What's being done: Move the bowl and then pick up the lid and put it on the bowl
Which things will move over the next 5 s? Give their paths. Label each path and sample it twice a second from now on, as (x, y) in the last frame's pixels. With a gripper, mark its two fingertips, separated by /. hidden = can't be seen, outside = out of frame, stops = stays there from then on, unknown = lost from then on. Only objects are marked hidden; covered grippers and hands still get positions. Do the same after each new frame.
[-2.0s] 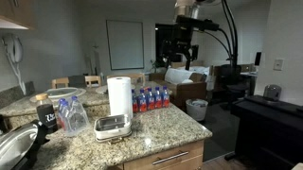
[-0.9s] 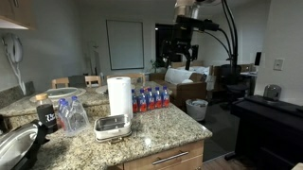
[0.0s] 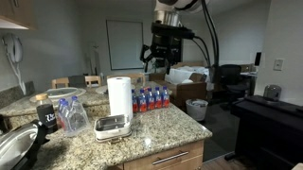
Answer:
gripper: (167, 74)/(147, 72) (155, 80)/(136, 78) (155, 81)/(135, 79) (147, 87)/(129, 86) (144, 95)/(127, 94) (139, 105)/(123, 104) (137, 106)/(121, 105) (122, 117)/(108, 112) (121, 118)/(109, 111) (116, 124)/(110, 115) (111, 122)/(108, 111)

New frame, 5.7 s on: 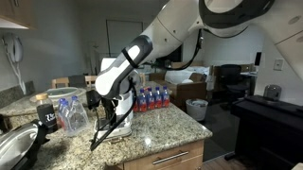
metal rectangular bowl: (113, 127) (113, 127) (113, 127) (112, 127) (110, 125) (108, 124) (106, 124) (104, 124) (103, 124) (104, 123) (105, 123)
clear rectangular lid: (114, 134) (114, 134) (114, 134) (113, 133) (112, 132) (111, 131) (110, 131) stops
gripper: (111, 129)/(108, 119) (117, 128)/(113, 119) (113, 133)/(109, 125) (112, 137)/(108, 130) (109, 137)/(108, 134) (107, 133)/(106, 132) (106, 133)/(106, 132) (103, 134)/(103, 133) (100, 133)/(100, 132) (99, 132)/(99, 131) (102, 132)/(102, 131)

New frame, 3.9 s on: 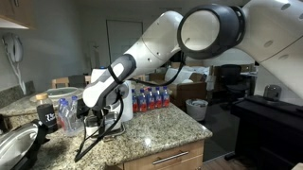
metal rectangular bowl: (103, 124) (104, 123) (105, 123) (111, 120) (121, 117) (131, 114) (141, 112) (151, 110) (157, 112) (164, 114) (168, 113)
gripper: (100, 134)/(100, 132) (99, 133)/(99, 131) (102, 132)/(102, 131) (108, 134)/(107, 133) (118, 128)/(117, 127) (129, 125)/(128, 124) (143, 121)/(142, 120) (152, 119)/(151, 118) (160, 121)/(159, 120) (166, 123)/(165, 122) (170, 122)/(170, 121)

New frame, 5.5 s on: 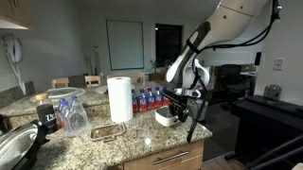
gripper: (175, 124)/(174, 123) (178, 129)/(177, 128) (176, 126)/(175, 125) (176, 127)/(175, 126) (178, 128)/(172, 123) (180, 127)/(170, 119) (177, 119)/(168, 112) (171, 111)/(161, 103) (149, 114)/(138, 105) (128, 126)/(119, 116) (118, 138)/(109, 127)

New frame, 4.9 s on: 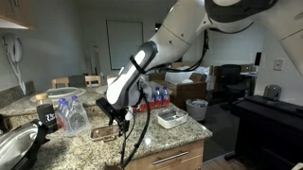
clear rectangular lid: (107, 132) (107, 132) (105, 131) (102, 131) (97, 132) (96, 129) (96, 126) (94, 125) (94, 126) (100, 126) (107, 125)
gripper: (120, 136)/(111, 125) (114, 140)/(106, 130) (112, 141)/(106, 134) (109, 137)/(106, 134) (108, 135)/(106, 133) (105, 133)/(104, 131) (104, 126)/(103, 124) (102, 124)/(102, 122) (100, 128)/(100, 125) (106, 129)/(106, 126) (115, 127)/(114, 125)

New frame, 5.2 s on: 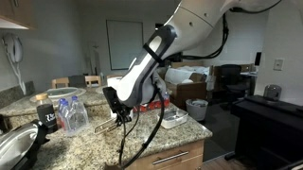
clear rectangular lid: (110, 125) (119, 119) (127, 115) (135, 111) (136, 111) (144, 108) (158, 105) (168, 109) (171, 111) stops
gripper: (118, 126)/(117, 123) (128, 120)/(127, 118) (139, 115)/(137, 113) (146, 111)/(145, 109) (147, 111)/(145, 109) (154, 109)/(152, 107) (173, 105)/(171, 104) (180, 110)/(178, 108) (186, 111)/(184, 109) (184, 112)/(182, 111) (185, 114)/(183, 113)

